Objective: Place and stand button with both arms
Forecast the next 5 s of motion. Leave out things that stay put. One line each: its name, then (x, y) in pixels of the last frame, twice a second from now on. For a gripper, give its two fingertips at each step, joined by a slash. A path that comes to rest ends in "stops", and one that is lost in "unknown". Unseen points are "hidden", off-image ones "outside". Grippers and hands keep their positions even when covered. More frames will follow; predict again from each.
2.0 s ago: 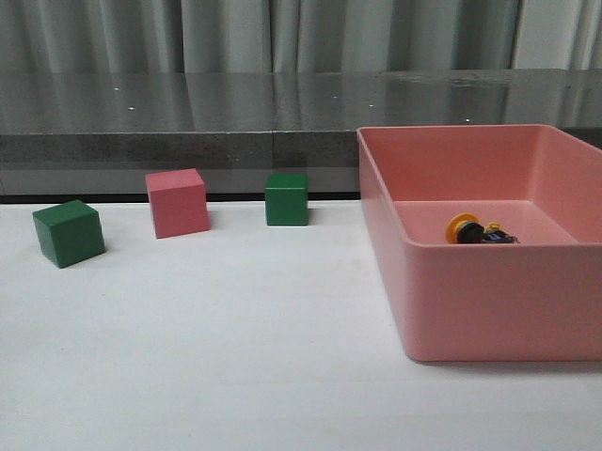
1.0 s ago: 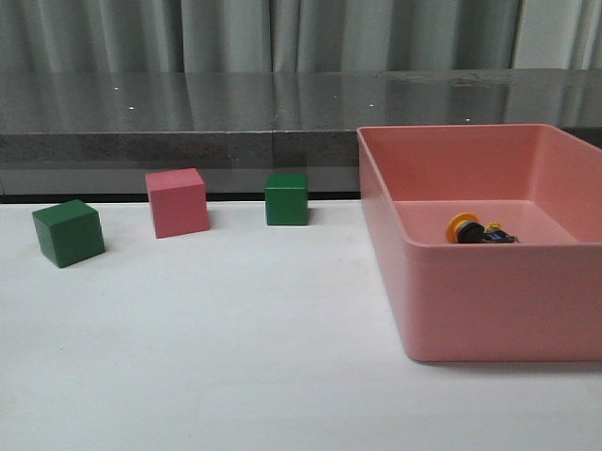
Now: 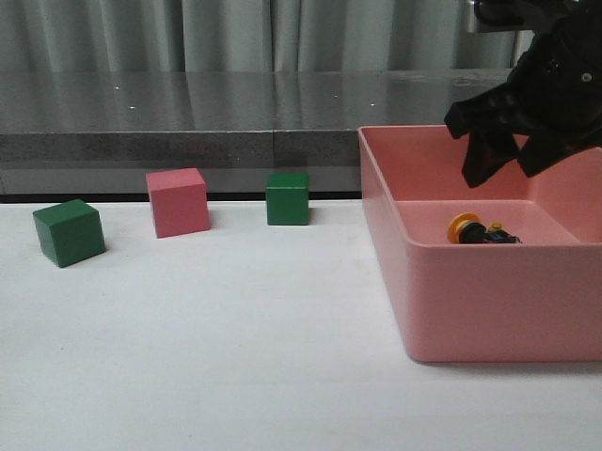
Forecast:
yellow-capped push button: (483, 234) (483, 234) (481, 148) (318, 108) (232, 214) (223, 276) (224, 285) stops
robot's right gripper: (479, 169)/(520, 164) (471, 254)/(526, 238) (488, 189)/(515, 182) (314, 86)/(332, 69) (232, 239)/(238, 214) (225, 278)/(231, 251) (222, 243)/(231, 209) outside outside outside outside

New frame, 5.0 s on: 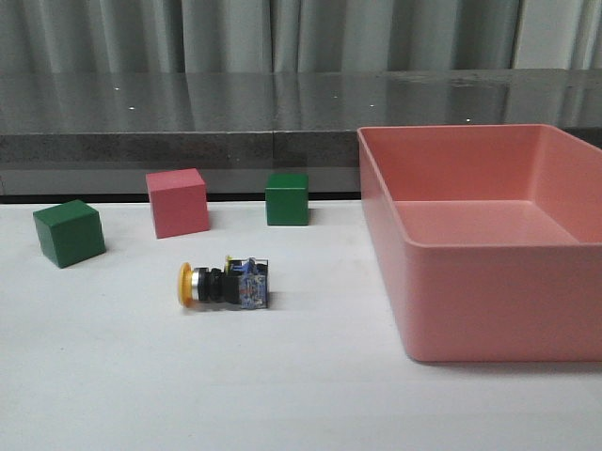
yellow-capped push button: (224, 285) (224, 285) (224, 285) (224, 285) (224, 285) (224, 285) (224, 285) (224, 285) (224, 275) (222, 224) (211, 185)
robot's left gripper: outside outside outside (160, 187)/(162, 189) (176, 144)/(203, 166) (201, 122)/(223, 144) (176, 76)/(181, 93) (223, 223)/(222, 257) (220, 280)/(221, 316) (220, 299)/(221, 319) (188, 178)/(183, 196)

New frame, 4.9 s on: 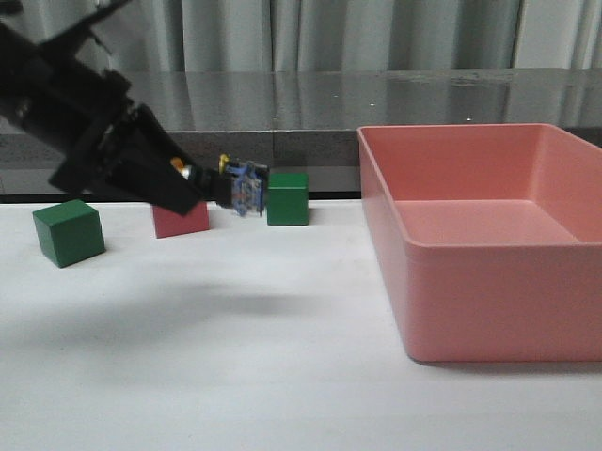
yellow-capped push button: (220, 183) (174, 193) (154, 218) (166, 250) (168, 258) (171, 266) stops
robot's left gripper: (212, 209)/(208, 226) (105, 157)/(93, 177) (150, 189)/(133, 213) (160, 221)/(144, 245) (167, 215)/(140, 256) (50, 165)/(33, 202) outside outside outside outside outside

